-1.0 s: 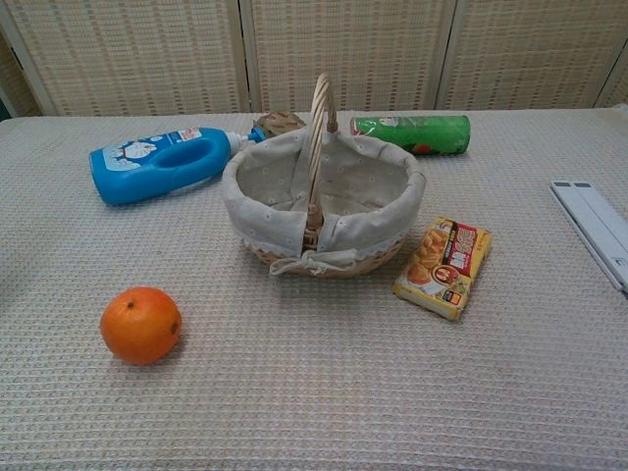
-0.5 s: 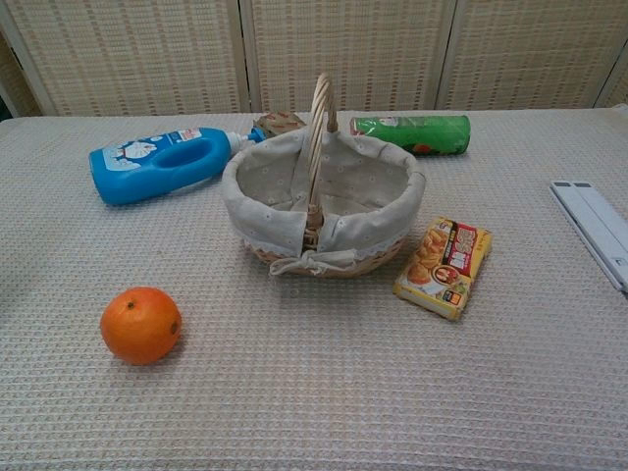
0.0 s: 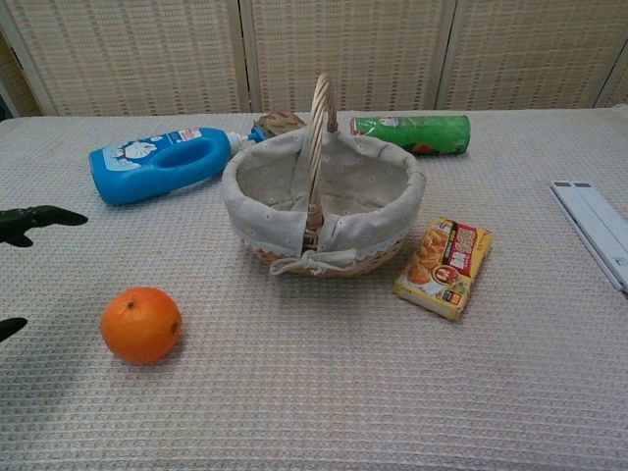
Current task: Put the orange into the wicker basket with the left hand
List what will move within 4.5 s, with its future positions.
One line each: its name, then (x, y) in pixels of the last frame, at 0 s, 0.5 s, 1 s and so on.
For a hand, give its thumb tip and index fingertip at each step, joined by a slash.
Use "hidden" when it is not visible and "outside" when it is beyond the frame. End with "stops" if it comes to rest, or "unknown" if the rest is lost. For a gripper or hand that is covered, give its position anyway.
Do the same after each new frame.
orange: (141, 326) (141, 326) (142, 326) (149, 301) (165, 237) (213, 172) (230, 137) (235, 99) (300, 126) (349, 174)
cloth-lined wicker basket: (323, 198) (323, 198) (323, 198) (323, 198) (323, 198) (345, 190) (357, 186) stops
left robot hand: (25, 321)/(86, 219) (103, 355)/(157, 262) (127, 367)/(174, 282) (138, 339)/(179, 263) (158, 274)/(191, 204) (205, 205)/(237, 143) (219, 165)/(252, 110) (225, 128)/(257, 71) (291, 161)/(322, 94) (264, 164)/(301, 86)

